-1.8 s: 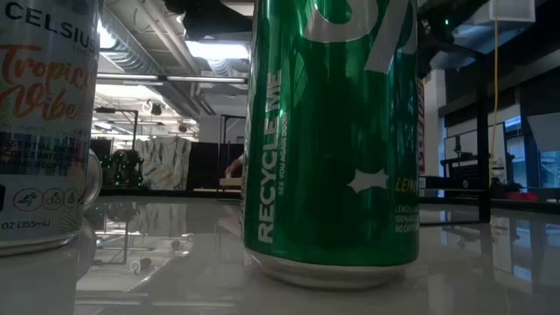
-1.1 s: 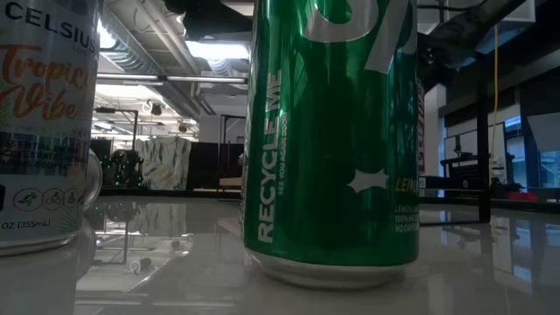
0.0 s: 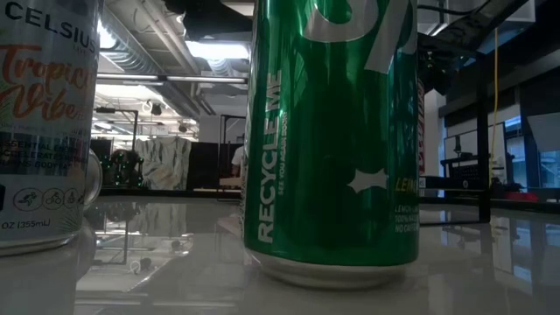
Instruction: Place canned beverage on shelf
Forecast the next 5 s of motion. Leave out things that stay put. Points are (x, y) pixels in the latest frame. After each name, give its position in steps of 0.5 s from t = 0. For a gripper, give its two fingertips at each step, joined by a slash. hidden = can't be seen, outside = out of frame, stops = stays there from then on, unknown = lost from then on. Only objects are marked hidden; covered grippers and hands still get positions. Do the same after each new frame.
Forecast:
red Coca-Cola can: (396, 121) (396, 121) (399, 121) (399, 121) (399, 121) (399, 121) (399, 121) (399, 121) (404, 121) stops
robot's right gripper: (344, 121)/(331, 130) (346, 116)/(330, 127) (345, 117)/(329, 127) (343, 70)/(340, 88) (344, 26)/(338, 61) (345, 44)/(345, 69) (341, 73)/(343, 91) (343, 89)/(345, 104) (347, 91)/(346, 101) (347, 87)/(342, 98) (345, 86)/(340, 98)

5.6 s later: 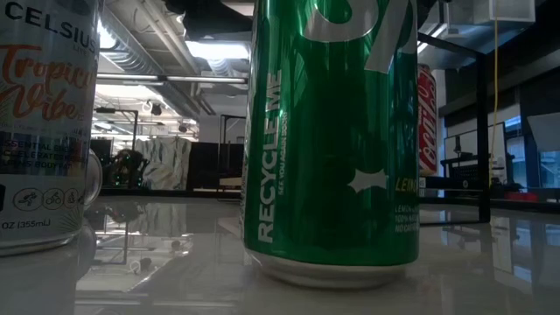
robot's left gripper: (255, 27)/outside (255, 27)/outside (255, 27)/outside outside outside (70, 59)/(28, 11) (57, 64)/(7, 19) (58, 65)/(10, 20) (56, 67)/(10, 21) (31, 101)/outside (55, 99)/(5, 59)
robot's right gripper: (345, 86)/(340, 98) (345, 86)/(340, 98) (346, 82)/(339, 100) (352, 58)/(343, 80) (363, 20)/(352, 48) stops

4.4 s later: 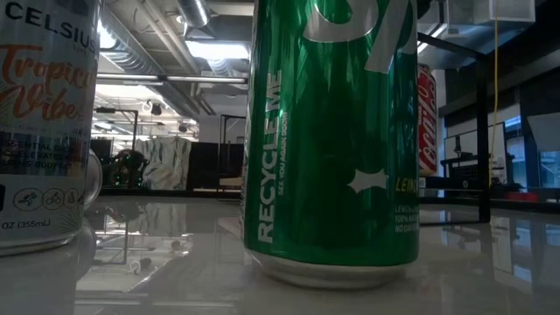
red Coca-Cola can: hidden hidden (66, 138) (71, 139) (76, 139) (99, 142) (157, 149) (186, 152) stops
robot's left gripper: (31, 96)/outside (53, 100)/(3, 63) (79, 97)/(43, 63) (92, 97)/(63, 68) (91, 93)/(69, 70) (105, 93)/(90, 75) (168, 102)/(160, 91) (193, 110)/(185, 98) (194, 109)/(184, 98) (193, 110)/(182, 97) (192, 111)/(185, 90)

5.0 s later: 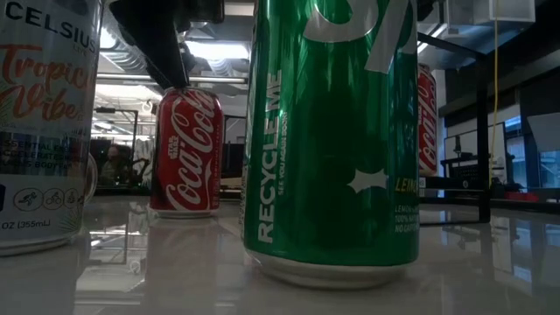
red Coca-Cola can: (186, 152) (186, 152) (186, 152) (187, 152) (187, 152) (188, 152) (194, 152) (229, 91) (262, 69) hidden hidden
robot's left gripper: (192, 111)/(185, 90) (193, 111)/(200, 87) (203, 105)/(214, 82) (198, 107)/(208, 89) (190, 135)/(198, 118) (192, 135)/(201, 118) (199, 130)/(208, 115) (236, 76)/(237, 43) (264, 60)/(260, 27) (282, 70)/(283, 39) (295, 92)/(300, 65)

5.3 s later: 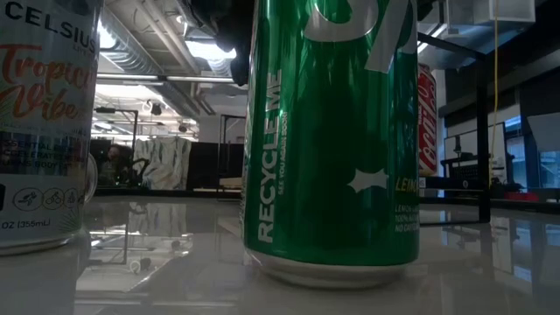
robot's left gripper: (299, 94)/(306, 67) (300, 93)/(309, 68) (301, 94)/(310, 67) (301, 93)/(310, 66) (301, 93)/(310, 66) (301, 94)/(314, 59) (298, 92)/(307, 50) (276, 79)/(281, 36) (246, 83)/(238, 38) (244, 100)/(242, 80) (264, 112)/(264, 107)

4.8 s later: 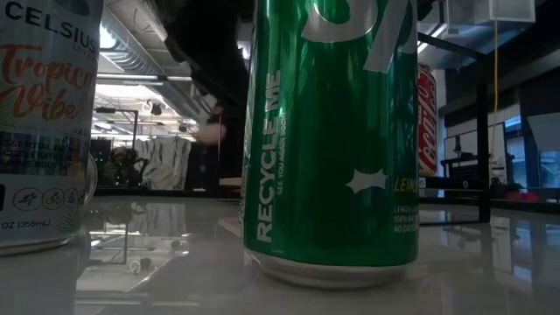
robot's left gripper: (253, 117)/(253, 109) (280, 104)/(281, 103) (295, 106)/(296, 106) (304, 120)/(304, 119) (283, 103)/(283, 103) (270, 113)/(270, 113) (282, 107)/(282, 107) (286, 102)/(286, 102) (286, 100)/(286, 100) (269, 89)/(269, 88) (289, 71)/(289, 70)

